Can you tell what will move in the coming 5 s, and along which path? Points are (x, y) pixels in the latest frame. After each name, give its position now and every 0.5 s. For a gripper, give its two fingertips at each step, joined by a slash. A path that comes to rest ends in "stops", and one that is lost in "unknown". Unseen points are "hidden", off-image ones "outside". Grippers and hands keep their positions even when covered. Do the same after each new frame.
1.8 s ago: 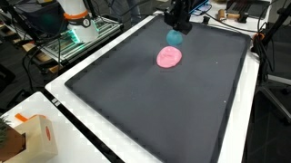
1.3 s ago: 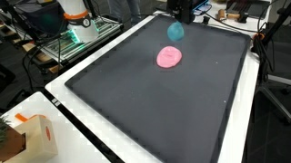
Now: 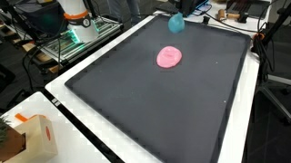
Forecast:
teal ball-headed tool: (177, 21) (178, 21) (182, 20) (183, 25) (174, 33) (169, 41) hidden hidden hidden hidden hidden
gripper: (179, 9)/(187, 5) (179, 9)/(188, 5) (181, 11)/(190, 3) (182, 20)/(188, 8) (172, 32)/(176, 20) (166, 45)/(170, 33) (167, 53)/(171, 42) (167, 60)/(172, 50) (168, 62)/(172, 51) stops

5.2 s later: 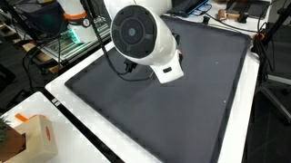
teal ball-headed tool: hidden hidden hidden hidden hidden hidden (177, 39) (180, 43) (178, 44) (175, 45) (171, 45)
gripper: (168, 62)/(173, 52) (168, 62)/(170, 51) (167, 64)/(169, 53) (167, 64)/(170, 53) (168, 62)/(171, 51) (172, 54)/(175, 43) (178, 40)/(181, 28) (183, 39)/(186, 29) (178, 41)/(182, 34) (176, 41)/(179, 34) (175, 41)/(179, 34)

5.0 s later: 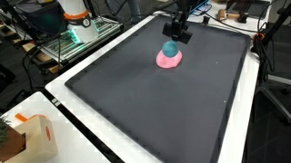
teal ball-headed tool: (171, 45) (175, 42) (177, 37) (174, 36) (172, 39) (170, 42) (168, 46) (168, 48) (168, 48) (169, 47) (171, 42)
gripper: (175, 41)/(179, 34) (179, 36)/(183, 30) (184, 26)/(187, 24) (181, 22)/(184, 24) (181, 24)/(183, 28) (178, 28)/(181, 33) (177, 33)/(180, 38) (176, 36)/(179, 41) (178, 37)/(181, 41) (178, 35)/(181, 39) (180, 31)/(183, 32)

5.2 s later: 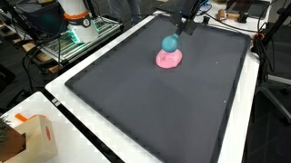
teal ball-headed tool: (172, 40) (175, 35) (177, 33) (177, 33) (178, 33) (178, 32) (179, 31) (179, 31) hidden hidden hidden
gripper: (181, 29)/(184, 30) (183, 25)/(186, 23) (183, 25)/(186, 20) (182, 29)/(184, 21) (181, 31)/(182, 21) (179, 32)/(179, 21) (179, 32)/(179, 21) (179, 36)/(178, 25) (177, 39)/(177, 28) (176, 41)/(176, 31) (177, 43)/(178, 32)

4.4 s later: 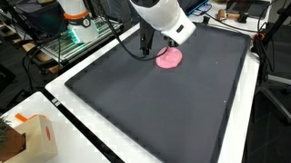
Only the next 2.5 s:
teal ball-headed tool: hidden hidden hidden (176, 40) (176, 32) (176, 25)
gripper: (176, 41)/(176, 30) (177, 42)/(177, 32) (178, 45)/(179, 35) (178, 41)/(179, 31) (177, 32)/(179, 23) (178, 18)/(180, 11)

